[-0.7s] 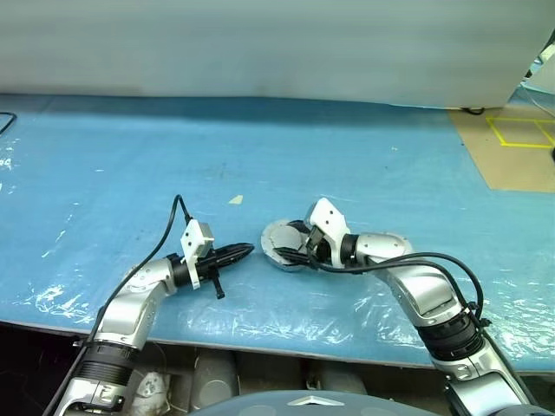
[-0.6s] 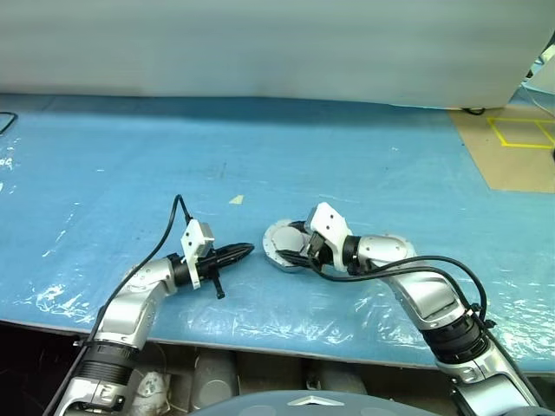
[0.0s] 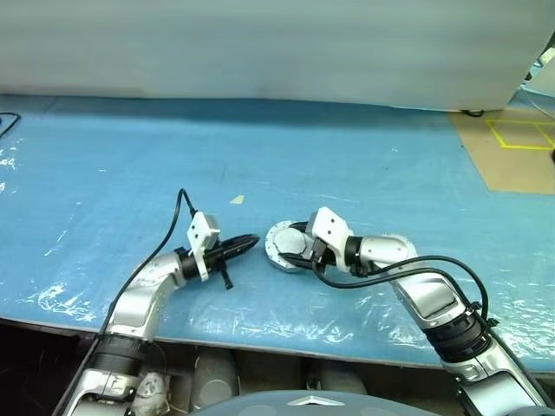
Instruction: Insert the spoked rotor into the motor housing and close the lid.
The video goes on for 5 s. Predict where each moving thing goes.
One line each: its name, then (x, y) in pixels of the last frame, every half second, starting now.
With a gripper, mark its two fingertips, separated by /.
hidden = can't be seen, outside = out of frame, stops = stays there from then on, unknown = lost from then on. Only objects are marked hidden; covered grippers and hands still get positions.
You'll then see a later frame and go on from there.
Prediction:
round silver motor housing: (290, 246) (290, 247) (290, 248) (293, 248) (292, 246) (291, 244) (291, 233) (291, 205) (290, 181) (286, 181) (280, 194)
left gripper: (258, 237)/(258, 239) (275, 233)/(275, 236) (278, 234)/(278, 236) (280, 235)/(280, 237) (280, 233)/(280, 236) (279, 231)/(279, 233) (276, 220)/(276, 223) (268, 196)/(267, 199) (261, 175)/(260, 182) (269, 181)/(267, 193) (277, 181)/(274, 193)
right gripper: (278, 254)/(289, 226) (278, 255)/(288, 227) (276, 258)/(290, 224) (290, 246)/(307, 217) (297, 242)/(310, 227) (295, 238)/(302, 239) (296, 229)/(300, 238) (298, 200)/(300, 213) (299, 175)/(299, 192) (296, 176)/(295, 193) (289, 189)/(289, 204)

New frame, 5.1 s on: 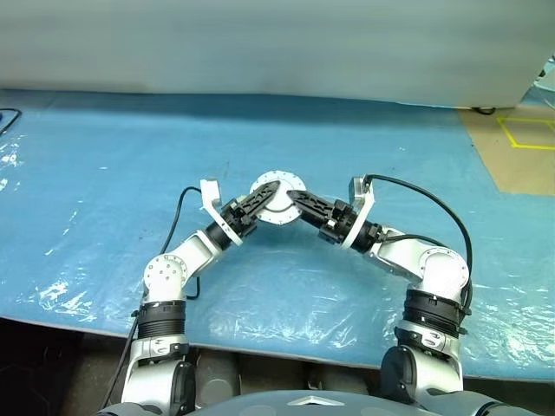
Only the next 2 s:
round silver motor housing: (278, 198) (278, 198) (236, 194) (194, 191) (159, 188)
left gripper: (279, 181)/(276, 192) (277, 180)/(275, 192) (229, 174)/(229, 188) (180, 168)/(183, 183) (126, 168)/(140, 184)
right gripper: (287, 192)/(288, 206) (286, 183)/(290, 206) (291, 173)/(294, 195) (296, 164)/(298, 184) (297, 160)/(300, 178)

